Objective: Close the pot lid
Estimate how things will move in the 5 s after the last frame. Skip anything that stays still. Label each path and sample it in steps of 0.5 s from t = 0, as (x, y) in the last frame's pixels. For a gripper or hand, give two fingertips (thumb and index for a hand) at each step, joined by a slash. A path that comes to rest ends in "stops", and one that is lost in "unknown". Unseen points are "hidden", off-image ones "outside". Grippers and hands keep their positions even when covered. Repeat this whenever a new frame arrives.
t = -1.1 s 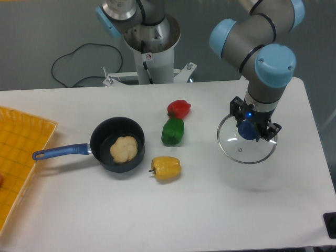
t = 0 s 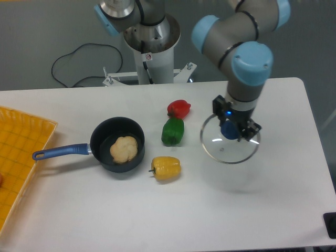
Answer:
glass pot lid with blue knob: (230, 139) (201, 138) (172, 138) (143, 137) (133, 137) (122, 137) (115, 136) (113, 136) (114, 137) stops
human hand: outside outside outside outside outside outside outside outside (29, 217)/(36, 212) (9, 192)/(17, 188) (8, 192)/(17, 190)
gripper: (238, 137)/(227, 128) (199, 134)/(190, 126) (167, 139)/(159, 131) (147, 136)/(139, 127) (129, 134)/(122, 125) (119, 136)/(112, 127) (119, 135)/(112, 126) (116, 135)/(109, 126) (118, 136)/(110, 127) stops

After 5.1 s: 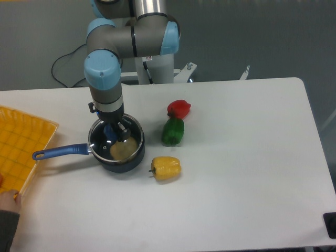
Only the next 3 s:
human hand: (8, 193)/(17, 191) (11, 192)/(19, 189) (38, 205)/(47, 200) (86, 228)/(95, 222) (133, 251)/(143, 243) (155, 143)/(169, 128) (155, 128)/(169, 112)
gripper: (119, 137)/(111, 128) (120, 139)/(112, 130) (121, 140)/(111, 129) (124, 143)/(108, 124) (120, 140)/(102, 121) (128, 136)/(108, 119) (188, 131)/(163, 118)

